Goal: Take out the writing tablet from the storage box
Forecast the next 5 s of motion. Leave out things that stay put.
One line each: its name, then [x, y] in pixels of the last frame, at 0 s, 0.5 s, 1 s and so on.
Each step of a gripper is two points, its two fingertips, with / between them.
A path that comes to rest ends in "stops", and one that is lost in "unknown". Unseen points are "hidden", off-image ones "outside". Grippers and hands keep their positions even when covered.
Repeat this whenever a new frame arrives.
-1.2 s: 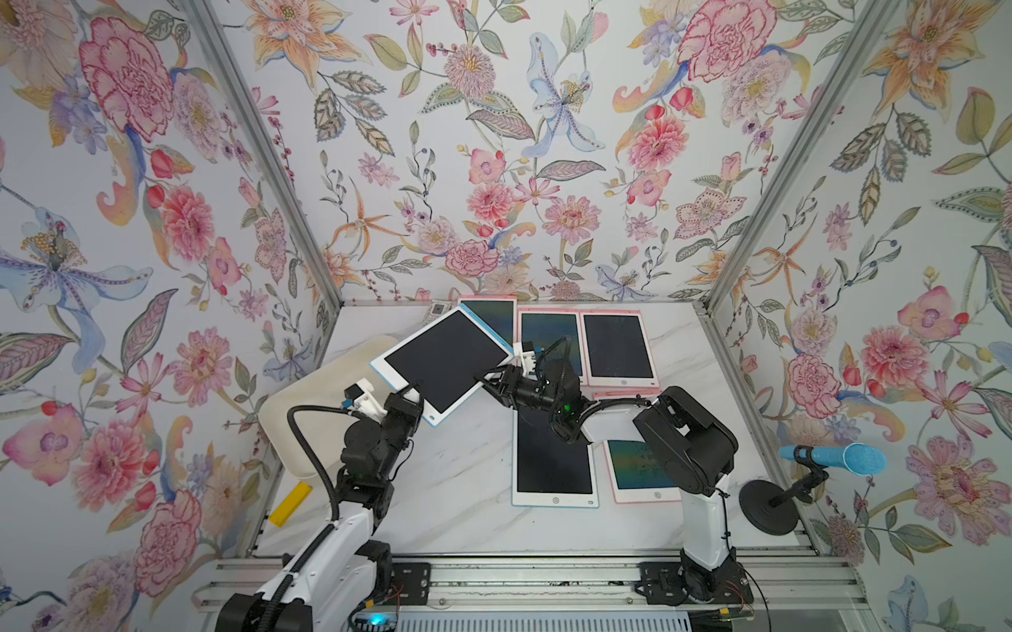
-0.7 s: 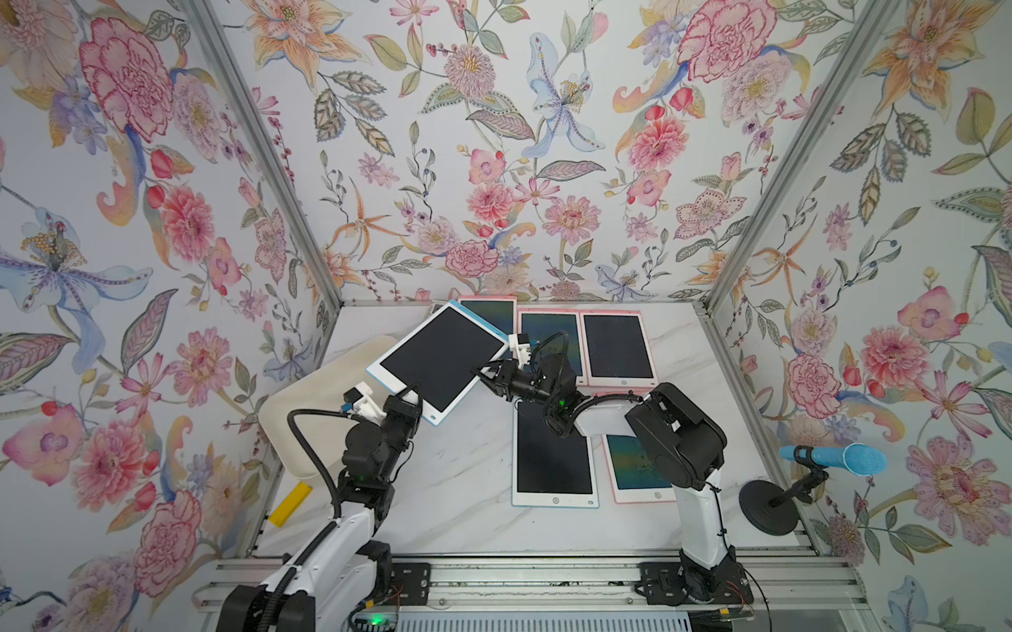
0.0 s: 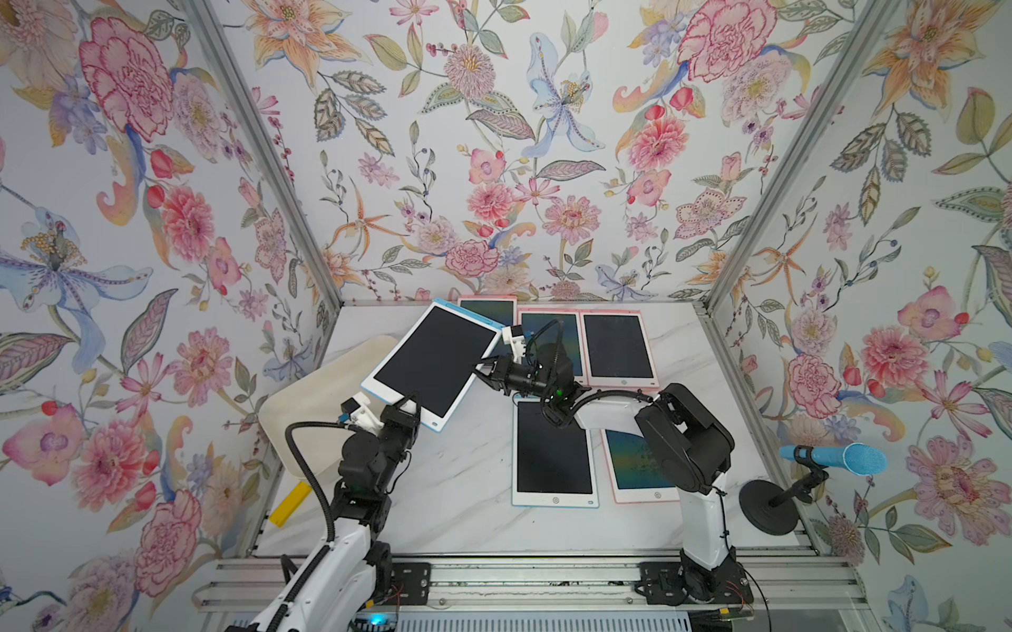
blue-edged white writing tablet: [435, 362] [441, 370] [462, 385] [487, 402] [489, 415] [469, 424] [461, 430] [459, 438] [458, 444] stops
cream plastic storage box: [345, 404] [345, 404] [345, 404] [345, 404] [344, 399] [344, 385] stops
robot's left gripper: [420, 393]/[420, 391] [431, 415]/[436, 402] [428, 417]/[438, 402] [428, 416]/[445, 403] [418, 419]/[433, 406] [413, 403]/[426, 390] [421, 401]/[436, 389] [424, 415]/[440, 404] stops
robot's right gripper: [467, 365]/[467, 366] [473, 370]/[473, 370] [508, 364]/[508, 364] [520, 389]/[520, 390] [512, 410]/[512, 411] [494, 411]/[494, 412] [486, 418]/[486, 418] [486, 420]/[487, 421] [484, 433]/[494, 438] [483, 427]/[503, 433] [480, 427]/[505, 432]

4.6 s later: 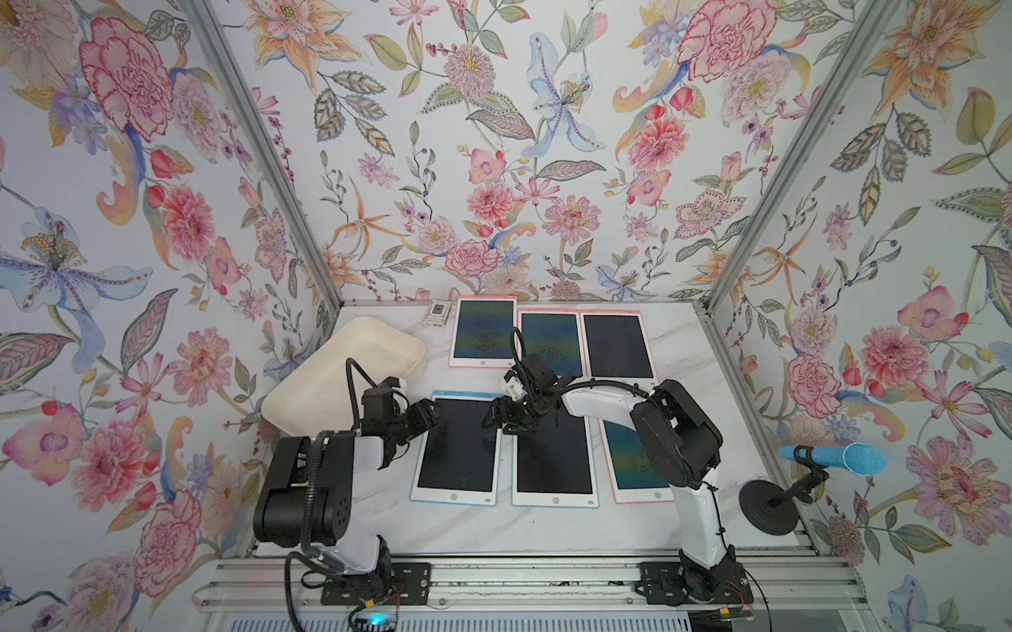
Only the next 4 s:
robot's left gripper: [427, 417]/[443, 407] [420, 418]/[438, 407] [414, 408]/[434, 397] [400, 364]/[427, 356] [376, 358]/[412, 350] [353, 367]/[396, 358] [348, 387]/[391, 379] [352, 396]/[395, 390] [352, 399]/[394, 392]
robot's right gripper: [483, 427]/[504, 432] [479, 427]/[506, 431] [482, 419]/[511, 419] [497, 369]/[533, 358] [573, 359]/[612, 354] [607, 381]/[647, 372] [645, 382]/[689, 382] [649, 395]/[691, 394] [647, 384]/[687, 384]

